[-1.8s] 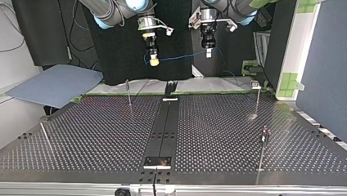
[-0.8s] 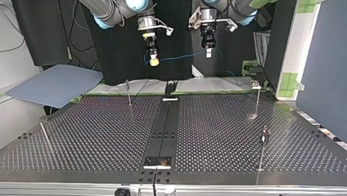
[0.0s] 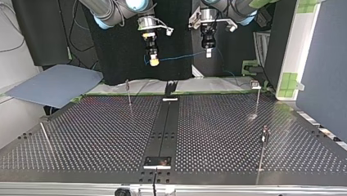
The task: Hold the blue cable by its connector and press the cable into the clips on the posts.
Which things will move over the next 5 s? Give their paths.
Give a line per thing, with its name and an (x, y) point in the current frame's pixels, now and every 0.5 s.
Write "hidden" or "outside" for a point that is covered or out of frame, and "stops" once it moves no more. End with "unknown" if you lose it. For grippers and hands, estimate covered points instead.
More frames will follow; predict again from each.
blue cable: (200, 53) (200, 53) (200, 53) (200, 51) (200, 44) (200, 48) (199, 57) (200, 69) (206, 77) (215, 83) (224, 90)
robot's left gripper: (209, 56) (209, 56) (209, 56) (206, 56) (201, 47) (201, 53) (210, 61) (217, 73) (232, 81) (244, 88) (248, 92)
robot's right gripper: (155, 62) (155, 62) (155, 62) (155, 54) (154, 49) (156, 51) (155, 62) (151, 77) (148, 92) (153, 96) (157, 99)

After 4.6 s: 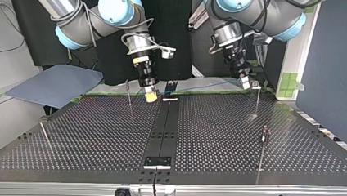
blue cable: (217, 84) (225, 92) (234, 99) (243, 109) (250, 117) (255, 122) (256, 122) (257, 122) (257, 122) (256, 123) (255, 124)
robot's left gripper: (247, 87) (249, 93) (259, 102) (274, 116) (288, 128) (303, 135) (306, 138) (304, 138) (302, 136) (298, 134) (295, 137)
robot's right gripper: (153, 96) (159, 99) (175, 103) (186, 111) (186, 112) (181, 114) (182, 114) (183, 120) (186, 116) (179, 119) (173, 122)

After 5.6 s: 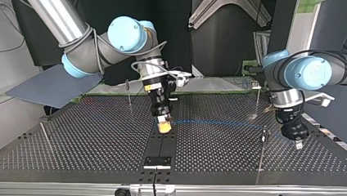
blue cable: (253, 125) (250, 133) (250, 136) (250, 137) (249, 135) (249, 136) (248, 139) (247, 143) stops
robot's left gripper: (300, 147) (293, 152) (300, 159) (302, 160) (297, 160) (293, 155) (288, 144) (276, 126) (280, 123) (272, 119) (269, 117)
robot's right gripper: (167, 125) (165, 129) (163, 140) (161, 146) (158, 145) (159, 145) stops

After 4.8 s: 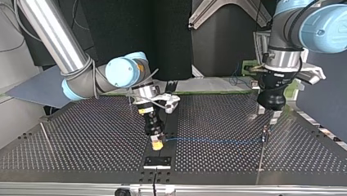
robot's left gripper: (268, 117) (267, 117) (266, 118) (268, 117) (267, 116) (268, 114) (254, 116) (240, 130) (240, 140) (240, 149) (238, 150)
robot's right gripper: (160, 142) (159, 143) (160, 142) (159, 143) (158, 143) (158, 142) (154, 142) stops

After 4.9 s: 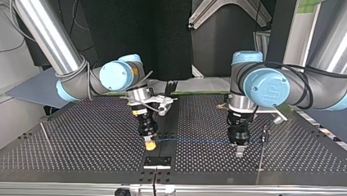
blue cable: (245, 142) (245, 142) (245, 143) (243, 142) (241, 136) (236, 125) (232, 117) (230, 114) (227, 113) (224, 112) (222, 111)
robot's left gripper: (237, 150) (240, 150) (241, 150) (238, 149) (219, 136) (197, 115) (189, 97) (185, 91) (180, 86) (179, 82) (174, 79)
robot's right gripper: (153, 143) (153, 142) (153, 142) (152, 141) (150, 128) (141, 114) (137, 103) (137, 94) (132, 82) (131, 61) (123, 54)

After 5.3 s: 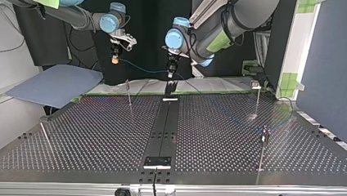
blue cable: (220, 110) (218, 110) (214, 109) (210, 112) (209, 112) (209, 112) (206, 110) (204, 112) (204, 113) stops
robot's left gripper: (171, 77) (164, 70) (155, 68) (151, 72) (149, 79) (149, 79) (147, 81) (146, 82) (145, 88) (145, 88) (148, 92)
robot's right gripper: (117, 59) (112, 64) (104, 65) (96, 70) (98, 72) (99, 73) (91, 74) (88, 76) (89, 77) (87, 80) (88, 82)

